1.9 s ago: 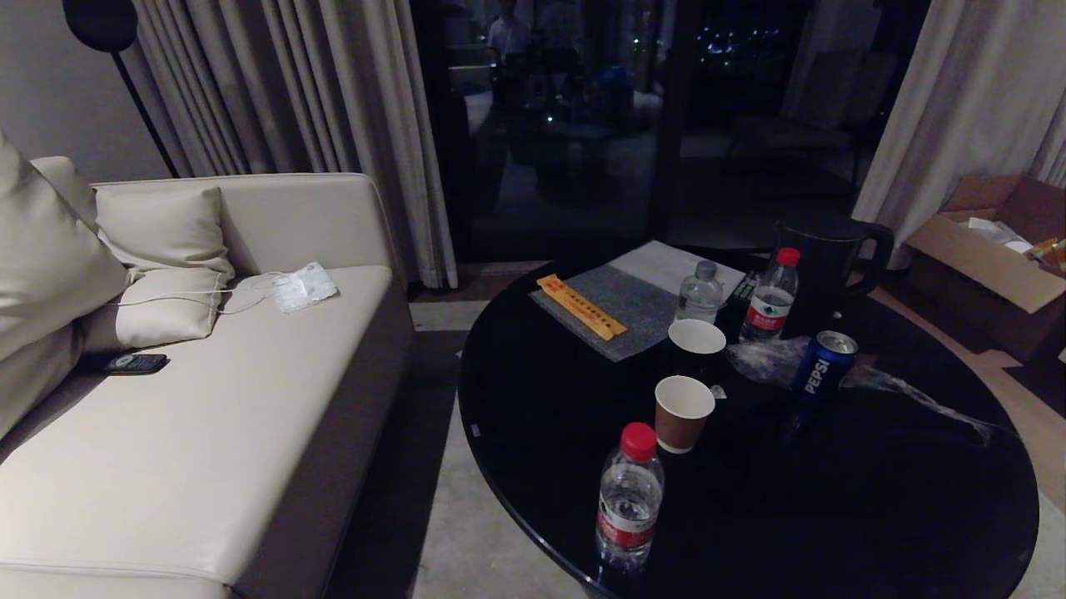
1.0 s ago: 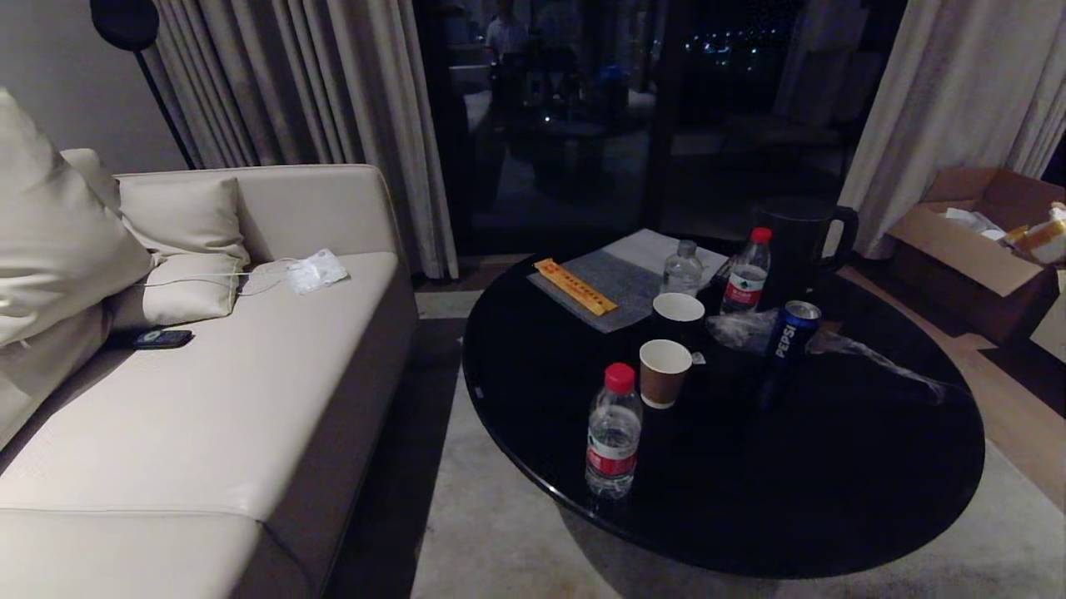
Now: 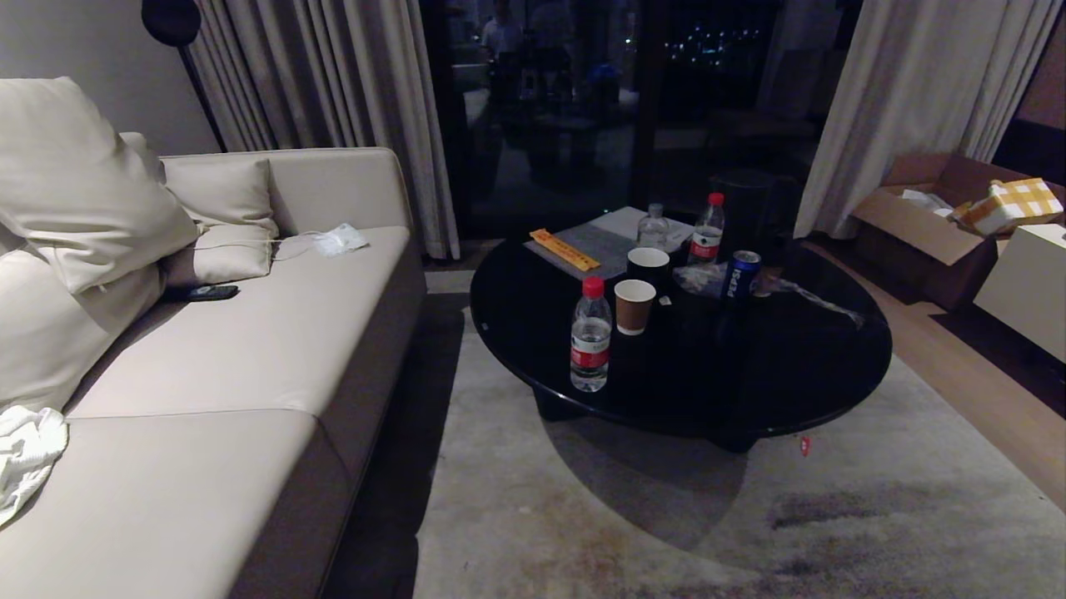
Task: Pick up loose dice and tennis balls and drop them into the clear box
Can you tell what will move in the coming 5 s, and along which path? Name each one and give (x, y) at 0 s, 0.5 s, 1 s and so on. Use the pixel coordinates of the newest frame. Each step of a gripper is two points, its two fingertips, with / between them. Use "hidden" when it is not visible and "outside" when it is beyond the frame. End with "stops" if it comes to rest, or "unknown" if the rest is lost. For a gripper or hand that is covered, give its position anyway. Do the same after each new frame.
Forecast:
clear plastic lid: hidden (844, 592) (836, 572) (794, 556) (719, 526) (629, 501) (557, 495) (524, 487) (524, 466) (523, 441) (522, 416)
tennis ball: hidden hidden hidden hidden hidden (793, 557) (742, 532) (703, 504) (705, 484) (707, 460) (711, 438)
tan wooden die: hidden hidden hidden hidden hidden hidden hidden (768, 551) (770, 531) (772, 509) (776, 488)

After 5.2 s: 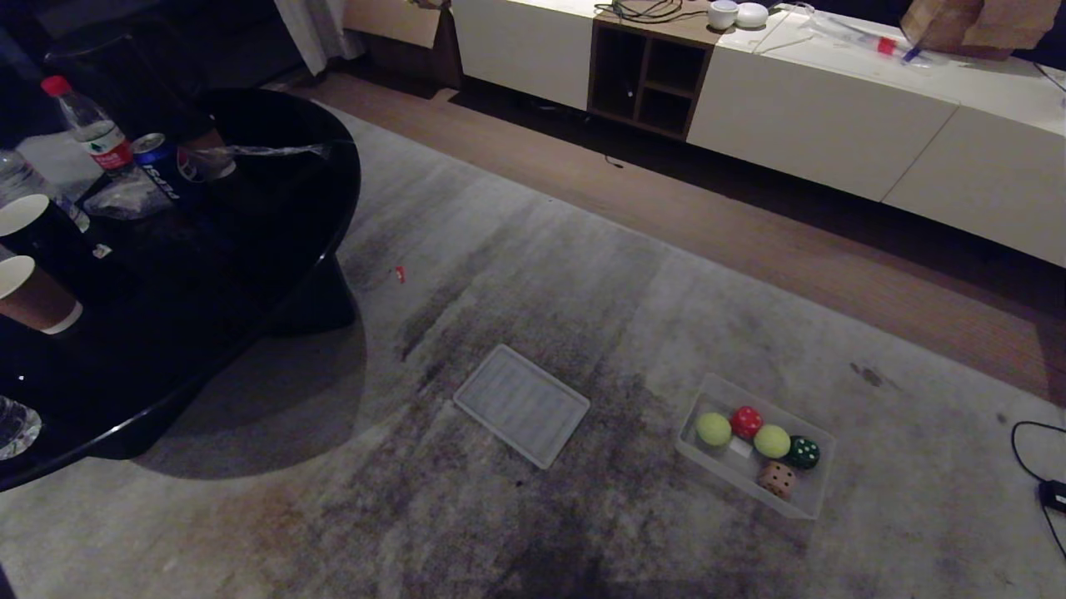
yellow die: hidden hidden hidden hidden hidden hidden hidden hidden hidden (1046, 453) (978, 384)
clear plastic lid: (521, 406) (520, 381) (518, 358) (517, 333) (514, 309) (512, 284) (508, 257) (506, 236) stops
tennis ball: (713, 429) (720, 406) (728, 386) (738, 364) (751, 345) (768, 324) (789, 303) (808, 288) (818, 283) stops
tan wooden die: (778, 479) (783, 458) (791, 438) (803, 420) (817, 402) (833, 385) (854, 369) (873, 358) (883, 354) stops
robot's right gripper: outside outside outside outside outside outside outside outside outside outside (958, 390)/(1011, 401)

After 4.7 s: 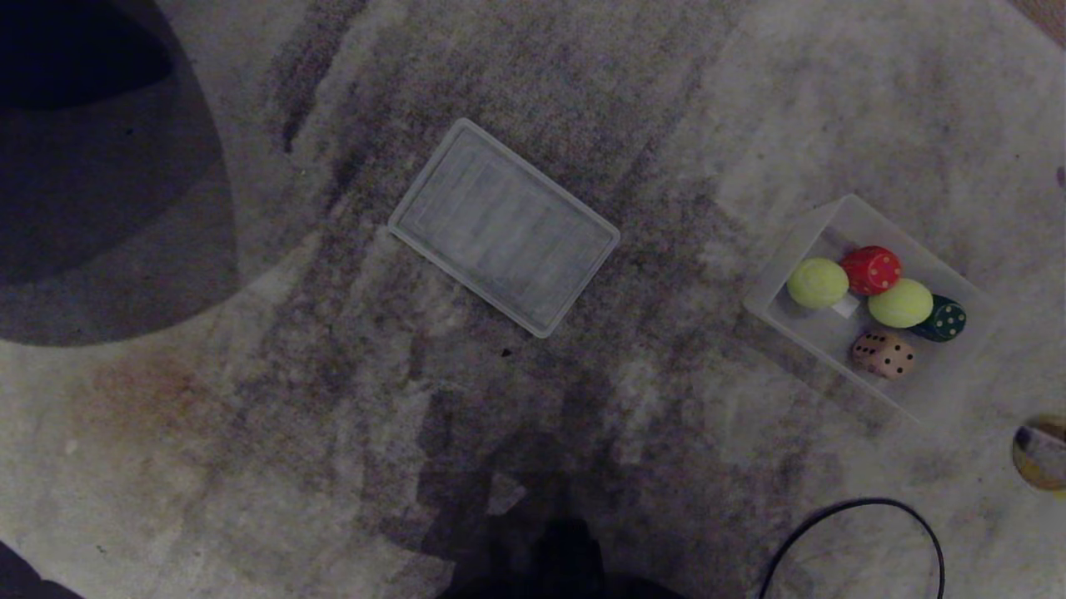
yellow die: (1046, 453) (919, 325) (871, 324) (858, 349) (860, 354) (860, 354) (860, 354) (857, 355) (851, 358) (837, 366) (816, 382)
clear plastic lid: (505, 228) (505, 228) (505, 228) (505, 228) (505, 228) (505, 228) (505, 228) (505, 230) (506, 235) (508, 251) (511, 278)
tennis ball: (818, 283) (818, 283) (816, 279) (815, 269) (819, 270) (821, 267) (824, 266) (824, 266) (818, 271) (802, 283) (778, 304)
tan wooden die: (883, 354) (883, 354) (887, 357) (898, 363) (901, 364) (901, 364) (901, 364) (899, 365) (894, 368) (879, 375) (856, 389)
robot's right gripper: (1044, 487)/outside (907, 337)/(953, 351) (850, 340)/(898, 356) (850, 364)/(919, 384) (955, 464)/(993, 470) outside outside outside stops

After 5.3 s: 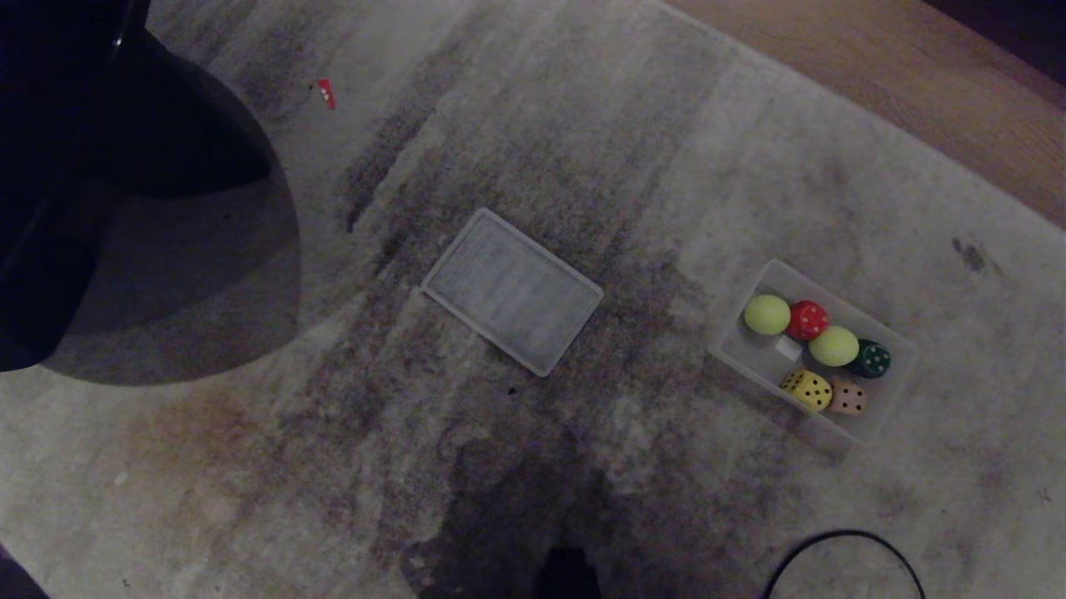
yellow die: (806, 391) (793, 405) (792, 419) (826, 453) (858, 476) (867, 478) (874, 479) (874, 479) (880, 484) (935, 541) (936, 549)
clear plastic lid: (513, 291) (515, 314) (523, 327) (572, 331) (608, 331) (609, 329) (610, 328) (609, 327) (618, 328) (685, 341) (685, 347)
tennis ball: (766, 314) (751, 334) (750, 349) (793, 380) (829, 401) (837, 400) (843, 399) (842, 399) (849, 405) (913, 456) (915, 463)
tan wooden die: (844, 398) (830, 411) (827, 426) (860, 464) (889, 491) (900, 493) (908, 494) (907, 494) (913, 500) (963, 563) (965, 569)

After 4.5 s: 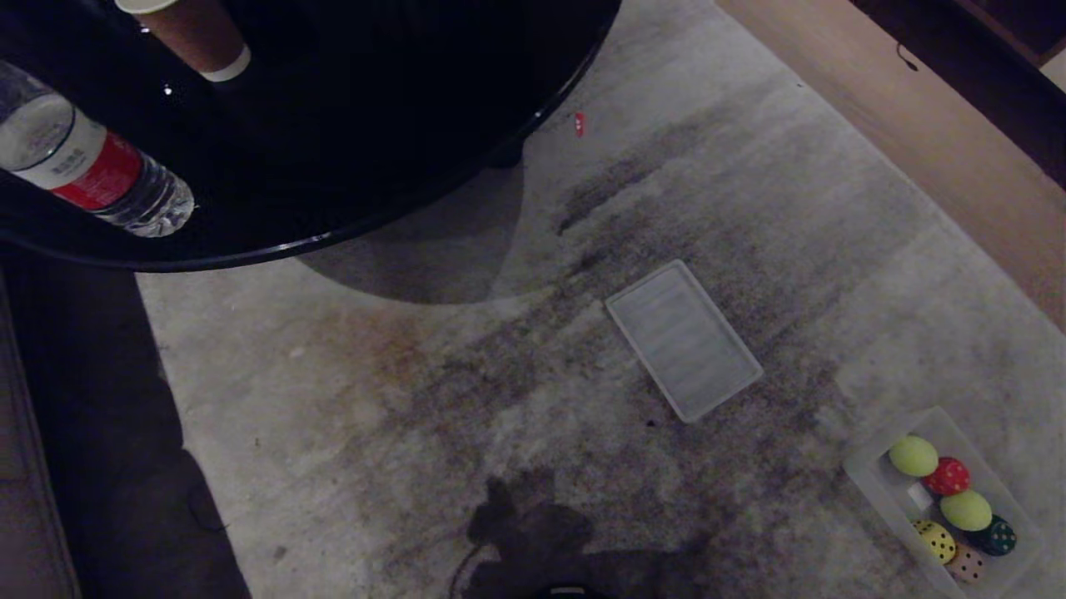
yellow die: (934, 541) (936, 548) (938, 556) (940, 561) (950, 548) (963, 534) (970, 527) stops
clear plastic lid: (685, 341) (685, 347) (686, 352) (687, 356) (697, 334) (709, 312) (717, 300) stops
tennis ball: (913, 456) (915, 463) (917, 469) (920, 475) (936, 461) (956, 447) (967, 441) (971, 439) (971, 439) (971, 439) hidden
tan wooden die: (963, 562) (964, 569) (966, 575) (968, 580) (980, 569) (990, 555) (995, 548) stops
robot's right gripper: outside outside outside outside outside outside outside outside (1053, 467)/(1055, 467) (898, 367)/(899, 367) (810, 376)/(849, 394)

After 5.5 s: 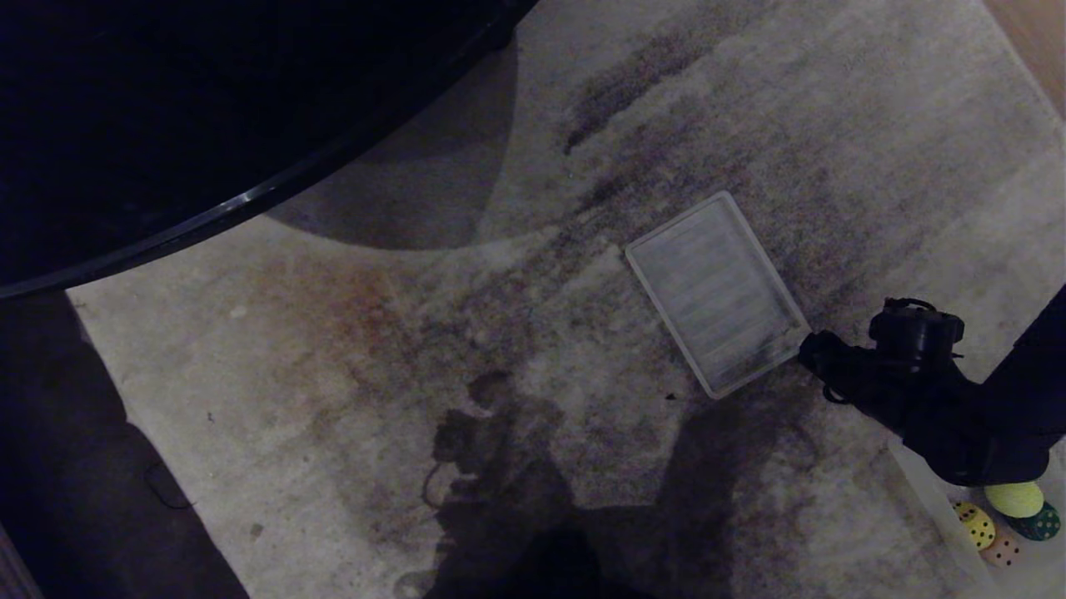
clear plastic lid: (720, 296) (720, 296) (711, 327) (740, 331) (797, 387) (847, 521) (842, 588) stops
robot's right gripper: (789, 364)/(833, 397) (783, 369)/(820, 398) (801, 385)/(803, 386) (835, 374)/(836, 375) (926, 408)/(929, 409) (1052, 574)/(1056, 574) outside outside stops

